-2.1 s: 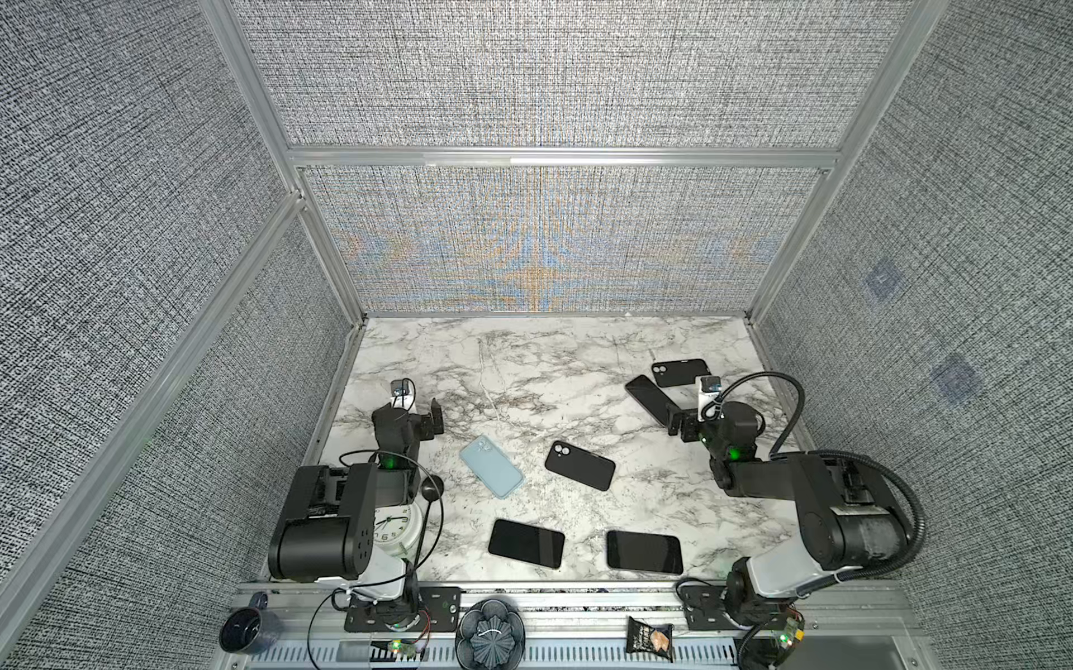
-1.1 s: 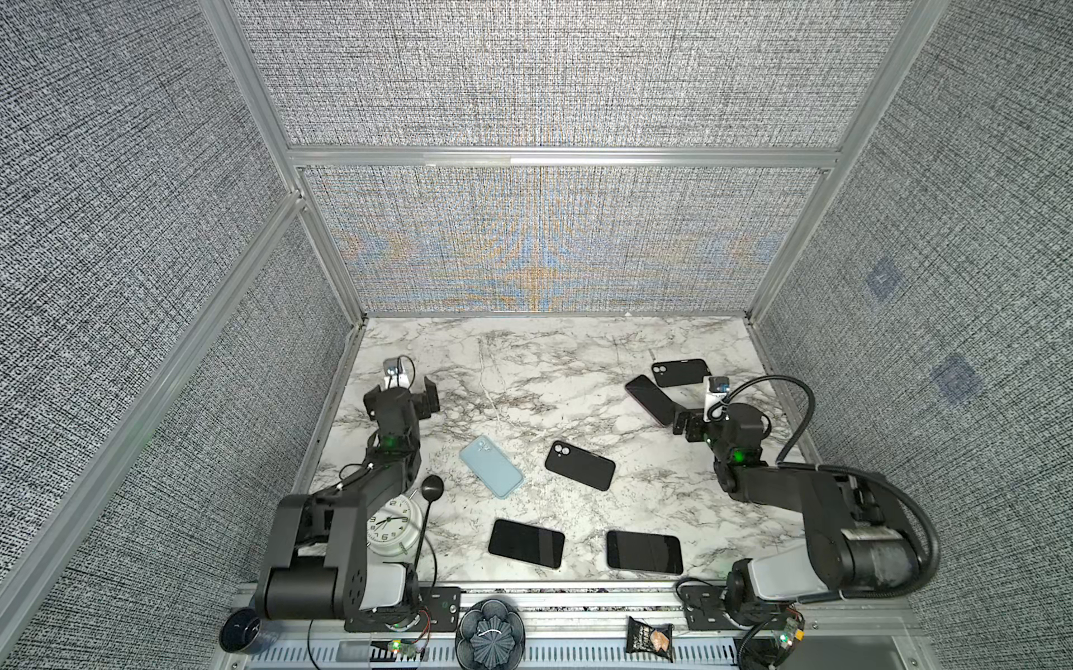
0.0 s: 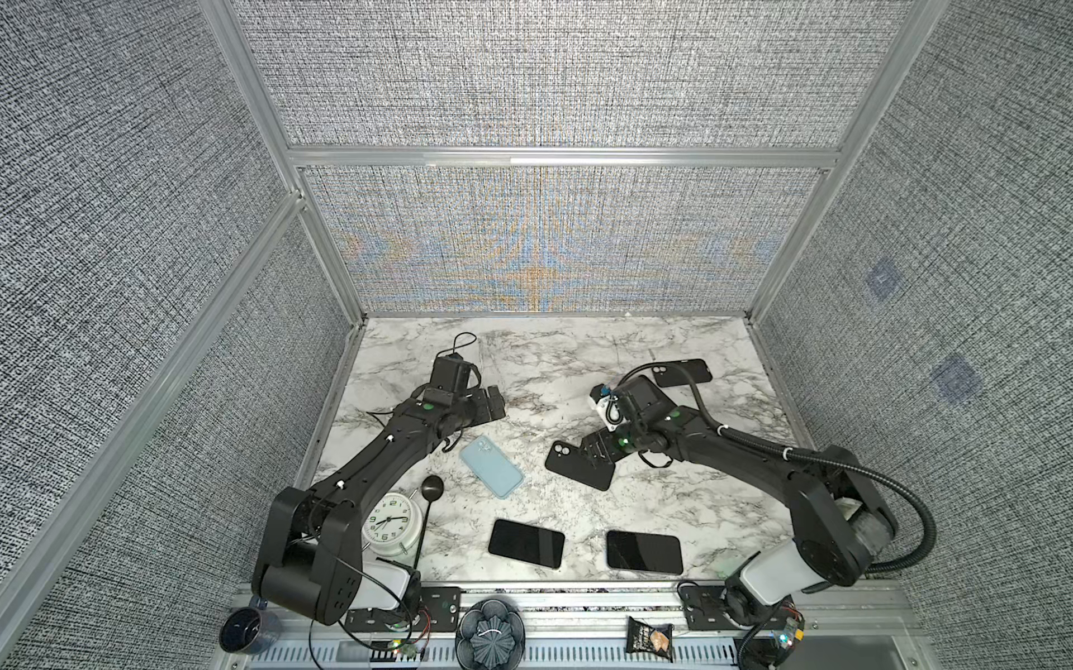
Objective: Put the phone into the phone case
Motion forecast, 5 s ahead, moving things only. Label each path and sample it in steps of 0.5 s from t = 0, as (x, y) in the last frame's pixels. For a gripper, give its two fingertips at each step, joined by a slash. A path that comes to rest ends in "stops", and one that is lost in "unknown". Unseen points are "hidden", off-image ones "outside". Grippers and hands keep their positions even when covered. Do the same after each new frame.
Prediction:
black phone case: (580, 464) (580, 464) (580, 464) (579, 460) (580, 451) (582, 442) stops
black smartphone: (644, 551) (644, 551) (644, 551) (644, 551) (644, 551) (644, 551) (644, 551) hidden hidden (657, 544) (667, 539)
robot's left gripper: (465, 412)/(502, 401) (485, 434)/(519, 422) (493, 433)/(523, 421) (497, 437)/(527, 425) (499, 437)/(529, 425) (506, 442)/(537, 431) (524, 464)/(558, 460) stops
robot's right gripper: (581, 453)/(612, 437) (587, 464)/(607, 452) (582, 451)/(593, 444) (586, 448)/(588, 447) (593, 439)/(594, 438) (593, 438)/(603, 434) (621, 516)/(647, 502) (637, 571)/(669, 545) (627, 577)/(658, 550) (639, 557)/(675, 538) (642, 531)/(681, 522)

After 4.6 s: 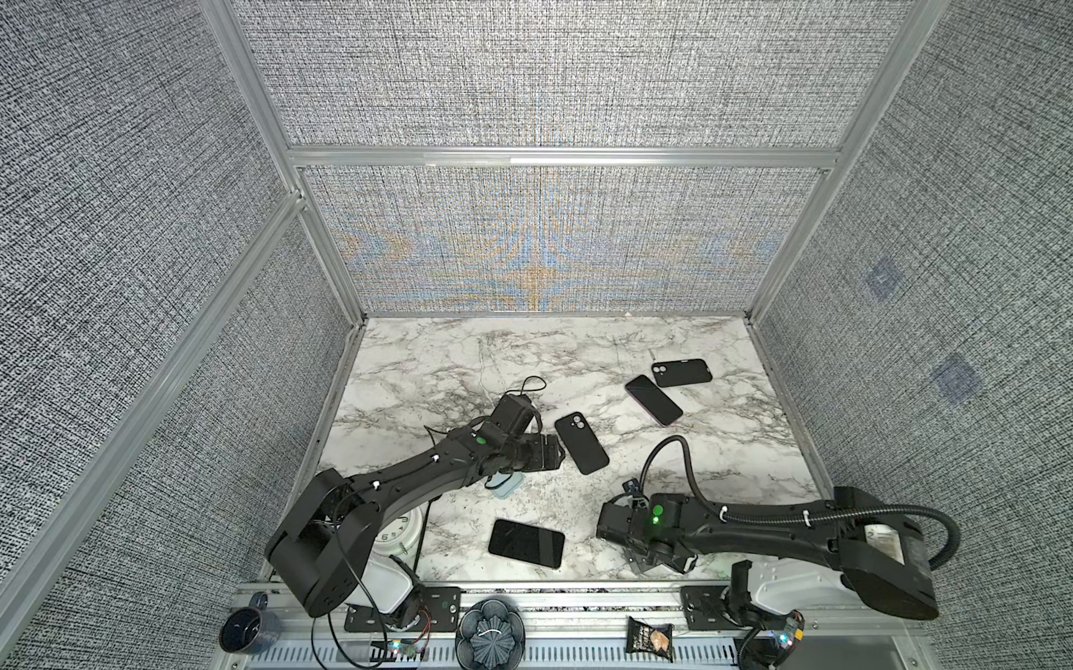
black smartphone: (657, 544) (669, 538) (669, 534) (659, 532) (642, 527) (628, 511) (613, 490) stops
robot's right gripper: (639, 551)/(676, 534) (642, 524)/(681, 518) (640, 509)/(681, 513) (639, 507)/(675, 512) (627, 503)/(659, 500) (600, 491)/(627, 480) (584, 466)/(610, 455) (587, 480)/(617, 465) (606, 502)/(640, 484) (607, 512)/(642, 494) (606, 512)/(639, 498)

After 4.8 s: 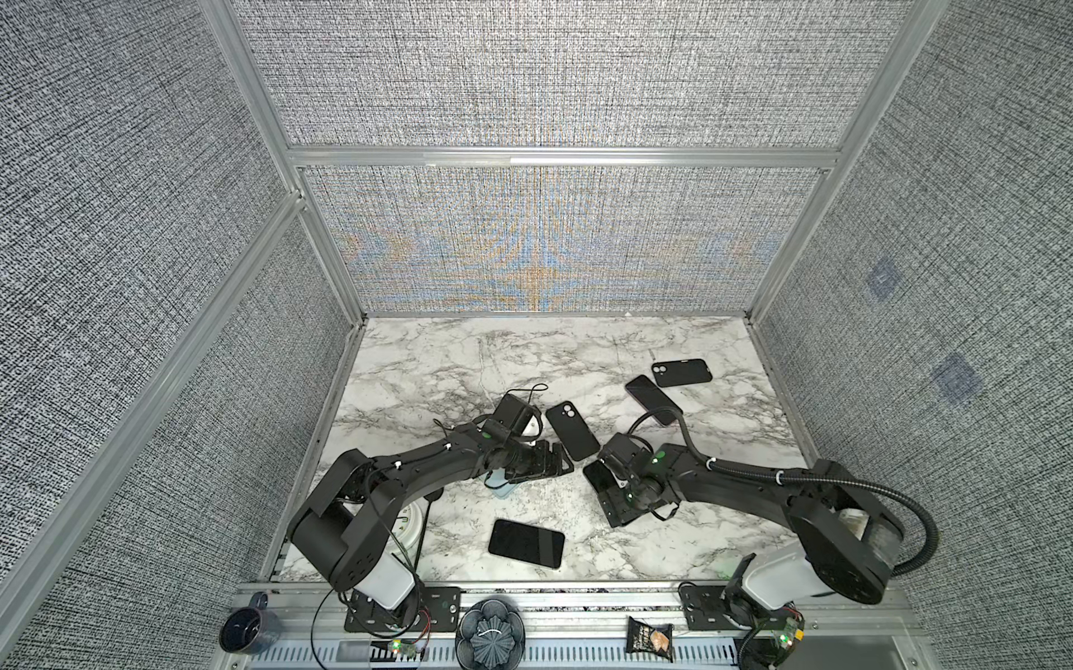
black smartphone: (614, 492) (614, 492) (612, 488) (607, 483) (604, 479) (602, 476) (602, 474) (601, 467) (599, 457) (600, 438) (603, 421)
robot's left gripper: (541, 474)/(572, 469) (543, 473)/(574, 467) (550, 468)/(581, 461) (565, 467)/(587, 460) (576, 462)/(590, 457) (582, 463)/(589, 460) (585, 462)/(587, 461) (582, 466)/(583, 465) (578, 441)/(579, 440) (577, 419)/(578, 418) (578, 408)/(578, 407)
robot's right gripper: (608, 515)/(643, 499) (608, 509)/(633, 497) (606, 506)/(633, 495) (604, 505)/(629, 493) (602, 503)/(626, 490) (600, 502)/(623, 488) (600, 502)/(623, 488) (595, 498)/(623, 479) (601, 475)/(631, 462) (610, 458)/(634, 464) (622, 436)/(631, 452)

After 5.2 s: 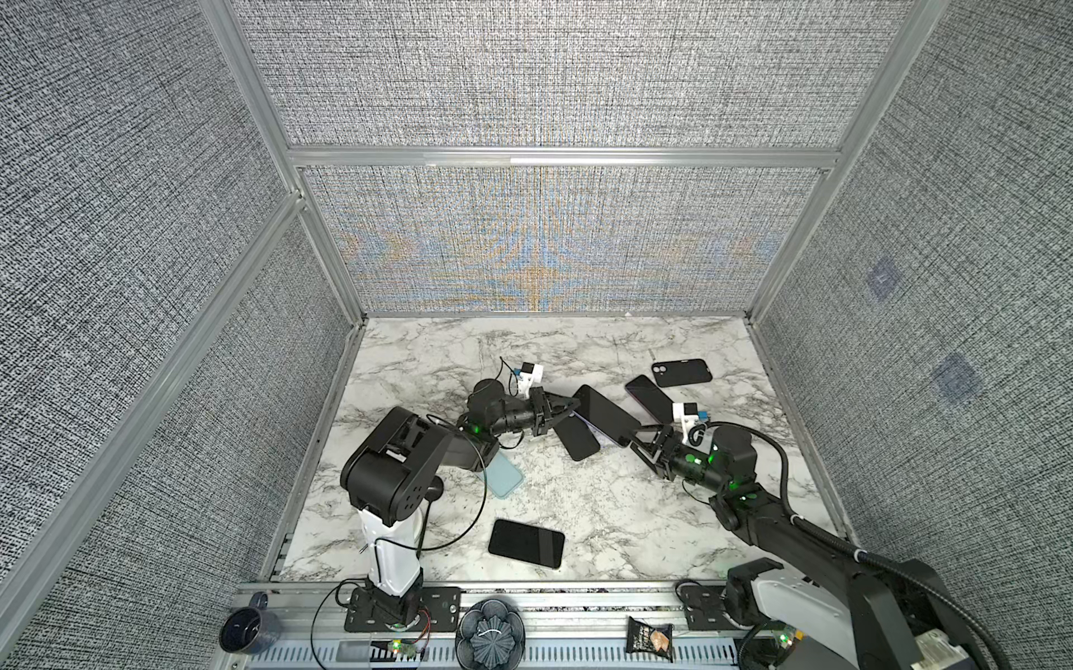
black smartphone: (605, 415) (605, 412) (605, 411) (614, 421) (620, 436) (620, 444) (620, 449) (619, 452) (618, 455) (612, 447) (608, 444)
robot's left gripper: (578, 404)/(579, 403) (578, 402)/(578, 401) (577, 402)/(578, 400) (570, 408)/(576, 400) (544, 400)/(566, 401) (547, 397)/(568, 409) (551, 401)/(562, 409) (549, 410)/(554, 413) (539, 420)/(540, 421) (527, 434)/(527, 434) (533, 438)/(534, 438)
robot's right gripper: (625, 429)/(630, 443) (627, 419)/(628, 427) (630, 417)/(629, 419) (636, 423)/(636, 425) (643, 438)/(643, 439) (642, 444)/(643, 445) (641, 450)/(643, 451) (641, 449)/(642, 450) (639, 450)/(641, 450) (635, 442)/(636, 443) (632, 438)/(633, 439)

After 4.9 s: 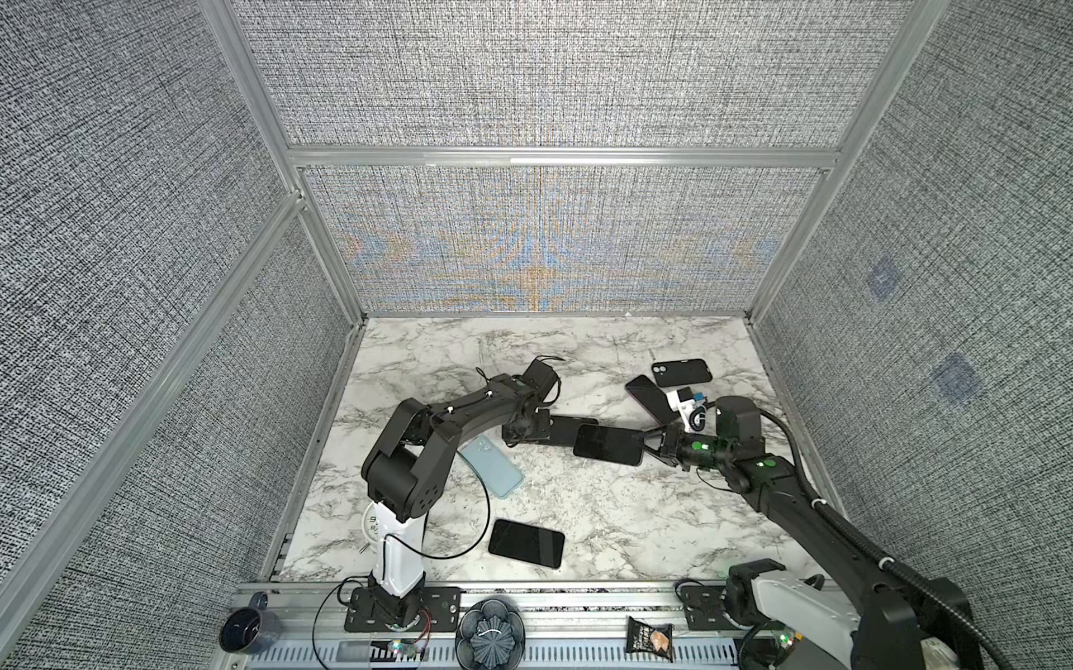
black smartphone: (609, 444) (605, 442) (604, 441) (604, 439) (600, 437) (595, 438) (589, 438) (584, 438) (578, 441) stops
robot's left gripper: (532, 438)/(533, 438) (538, 444)/(540, 444) (544, 446)/(550, 445) (548, 447)/(557, 444) stops
robot's right gripper: (632, 438)/(633, 439) (627, 435)/(629, 436) (625, 432)/(626, 433) (625, 433)/(626, 434) (621, 427)/(623, 428) (613, 425)/(615, 426) (609, 424)/(610, 425) (606, 429)/(607, 430) (602, 432)/(603, 433) stops

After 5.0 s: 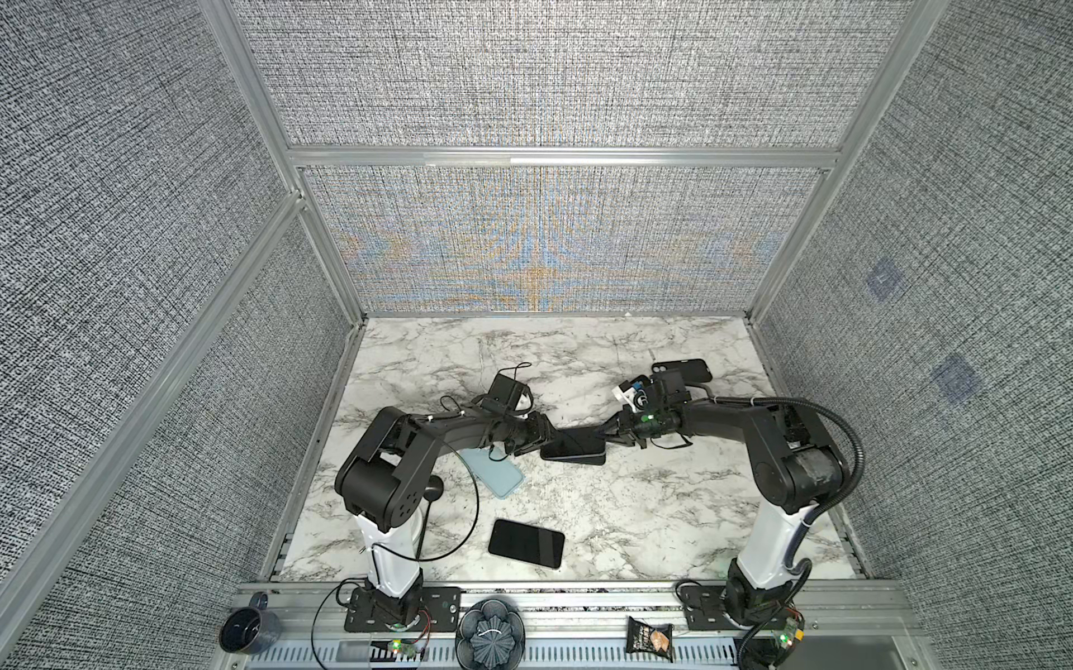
robot's right gripper: (595, 436)/(596, 437) (596, 441)/(602, 445) (596, 438)/(605, 443) (597, 438)/(610, 442) (598, 437)/(616, 440) (606, 452)/(624, 453) (604, 458)/(620, 459) (603, 457)/(617, 459) (600, 455)/(611, 456) stops

